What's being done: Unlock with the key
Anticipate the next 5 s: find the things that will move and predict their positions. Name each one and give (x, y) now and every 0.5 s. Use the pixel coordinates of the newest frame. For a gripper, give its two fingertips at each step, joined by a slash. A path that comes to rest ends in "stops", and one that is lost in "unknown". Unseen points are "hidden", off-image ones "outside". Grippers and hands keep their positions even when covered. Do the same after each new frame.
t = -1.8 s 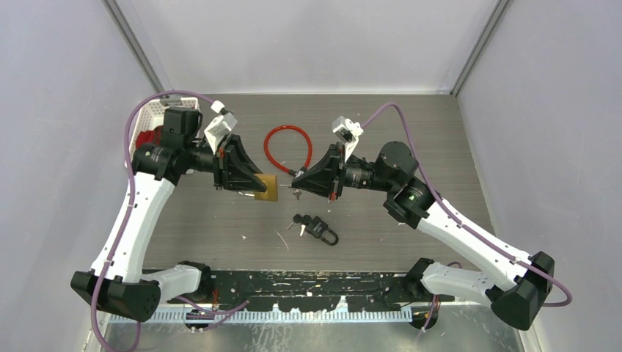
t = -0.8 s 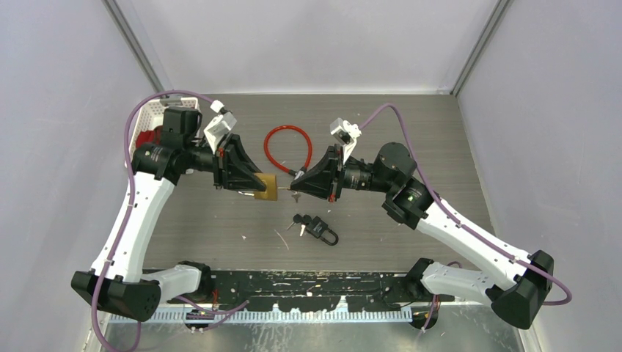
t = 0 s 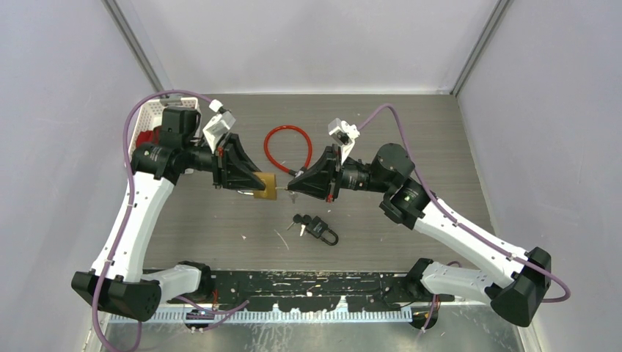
brass padlock: (260, 186) (260, 186) (260, 186) (260, 186) (260, 186) (260, 186) (260, 186) (261, 185) (263, 177) (264, 166) (264, 165)
silver padlock keys on a ring: (290, 192) (290, 192) (292, 191) (291, 191) (290, 191) (290, 191) (288, 191) (285, 190) (285, 182) (286, 171) (286, 170)
robot's left gripper: (267, 181)/(266, 184) (267, 181)/(266, 184) (267, 181)/(266, 184) (267, 181)/(266, 184) (267, 181)/(266, 184) (267, 181)/(266, 184) (267, 181)/(266, 184) (267, 181)/(266, 184) (271, 176)/(270, 179) (273, 158)/(272, 162) (272, 159)/(272, 163)
robot's right gripper: (288, 185)/(288, 184) (289, 185)/(289, 185) (290, 185)/(290, 184) (290, 183)/(290, 183) (288, 184)/(289, 184) (288, 184)/(288, 184) (286, 184)/(286, 183) (284, 184)/(284, 184) (278, 179)/(278, 179) (279, 161)/(279, 161) (281, 161)/(281, 161)

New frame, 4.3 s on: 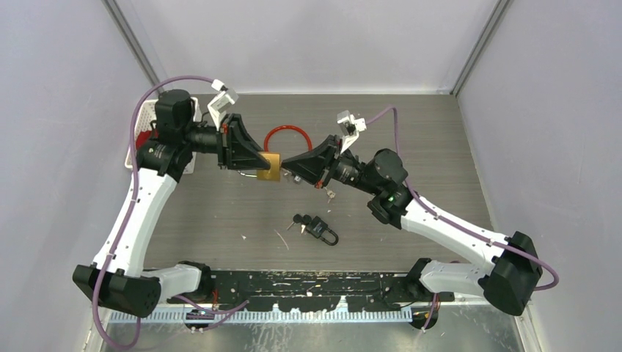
robot's right gripper: (279, 165)/(279, 165) (281, 159)/(281, 159) (281, 165)/(281, 166) (292, 180)/(292, 180) (295, 167)/(296, 166) (294, 167)/(295, 165) (290, 168)/(290, 167) (290, 170)/(292, 166) (291, 163)/(293, 159) (289, 163)/(290, 160) (290, 164)/(290, 163)

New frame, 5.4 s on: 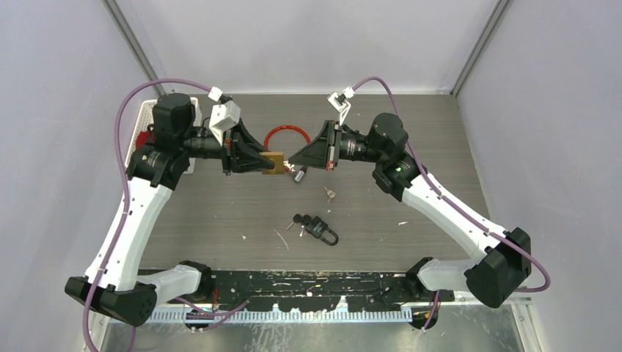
brass padlock: (268, 162) (263, 162) (265, 168) (277, 172) (282, 171) (282, 169) (284, 171) (286, 171) (287, 170) (289, 170) (305, 163)
silver padlock keys on a ring: (289, 166) (285, 168) (288, 171) (299, 173) (304, 170) (304, 168) (308, 174) (311, 175) (312, 175) (314, 177) (326, 172)
robot's left gripper: (275, 158)/(275, 162) (272, 157)/(272, 163) (269, 165)/(269, 171) (287, 171)/(287, 175) (291, 166)/(290, 171) (289, 165)/(289, 169) (282, 147)/(283, 172) (265, 165)/(269, 191) (257, 159)/(268, 184) (256, 145)/(270, 171) (260, 153)/(262, 187)
robot's right gripper: (288, 161)/(288, 161) (284, 158)/(284, 158) (281, 165)/(281, 166) (301, 179)/(301, 165) (292, 185)/(292, 176) (286, 180)/(286, 175) (287, 179)/(288, 177) (294, 176)/(295, 174) (294, 176)/(294, 174) (294, 179)/(294, 177) (287, 181)/(288, 183)

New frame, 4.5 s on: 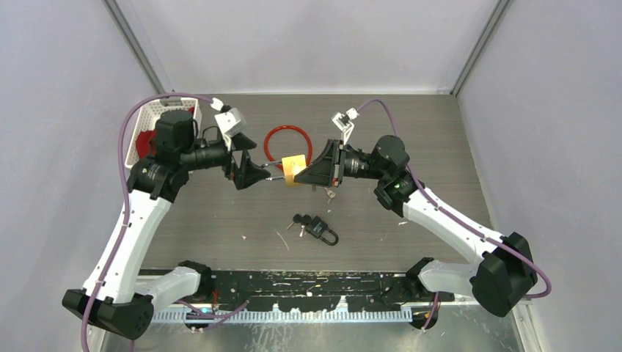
brass padlock: (288, 170) (304, 164) (321, 158) (356, 160) (362, 176) (361, 186) stops
silver padlock keys on a ring: (313, 177) (325, 172) (337, 168) hidden hidden (369, 195) (372, 197) (372, 197) (372, 197) hidden hidden
red cable lock: (289, 152) (289, 152) (289, 152) (289, 152) (289, 152) (289, 152) (289, 152) (289, 152) (289, 152) (278, 165) (266, 179)
robot's left gripper: (257, 146)/(270, 172) (258, 152)/(263, 186) (265, 163)/(263, 197) (256, 170)/(264, 199) (250, 169)/(261, 197) (248, 169)/(260, 197) (229, 156)/(248, 179) (212, 157)/(235, 173) (214, 166)/(235, 183) stops
robot's right gripper: (294, 178)/(294, 177) (287, 182)/(288, 183) (315, 163)/(318, 165) (354, 165)/(359, 166) (359, 188)/(364, 189) (355, 181)/(368, 189) (359, 157)/(383, 165) (313, 167)/(333, 165) (297, 160)/(312, 157) (299, 168)/(302, 167) (281, 183)/(303, 171)

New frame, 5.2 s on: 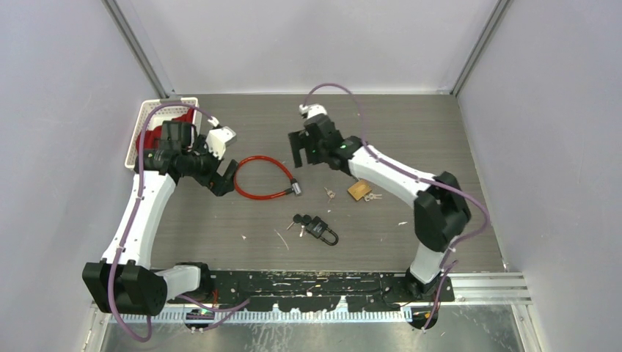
small silver keys: (330, 195) (330, 195) (330, 195) (328, 196) (321, 197) (306, 197) (290, 197) (284, 196) (283, 195) (277, 195) (279, 203)
robot's left gripper: (213, 169)/(234, 187) (214, 168)/(235, 185) (214, 169)/(236, 185) (216, 168)/(237, 185) (223, 172)/(242, 188) (247, 180)/(261, 189) (273, 189)/(278, 187) (277, 192)/(278, 192) (277, 193)/(278, 193) (271, 191)/(271, 191) (273, 204)/(273, 204)
robot's right gripper: (298, 158)/(323, 151) (326, 194)/(344, 190) (325, 196)/(337, 193) (329, 194)/(332, 193) (326, 197)/(327, 196) (312, 188)/(312, 188) (291, 197)/(291, 196) (287, 192)/(288, 192) (287, 192)/(287, 192) (280, 193)/(293, 188) (284, 192)/(289, 187)

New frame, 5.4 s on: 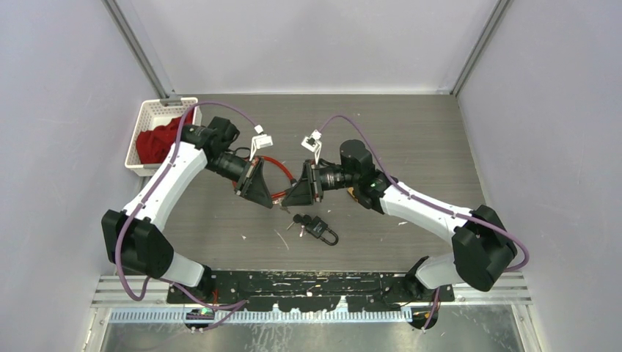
red cable lock: (265, 179) (265, 179) (265, 179) (265, 179) (265, 179) (265, 179) (266, 187) (267, 201) (267, 211) (270, 212) (267, 207)
small silver keys: (281, 205) (279, 204) (279, 204) (280, 202) (302, 197) (331, 208) (335, 211) (335, 212) (335, 213) (337, 214) (334, 208)
robot's left gripper: (273, 204)/(273, 204) (274, 204)/(274, 204) (273, 203)/(274, 204) (274, 202)/(274, 202) (267, 185)/(274, 198) (286, 169)/(285, 187) (292, 170)/(288, 181) (289, 179)/(288, 182) (281, 188)/(281, 195) (283, 189)/(283, 192) (278, 190)/(278, 191)
robot's right gripper: (282, 202)/(284, 199) (278, 201)/(279, 200) (276, 201)/(278, 200) (279, 202)/(279, 202) (302, 189)/(302, 188) (330, 204)/(330, 204) (336, 208)/(337, 208) (337, 208)/(337, 208) (335, 209)/(336, 209) (336, 212)/(337, 212) (335, 208)/(335, 208)

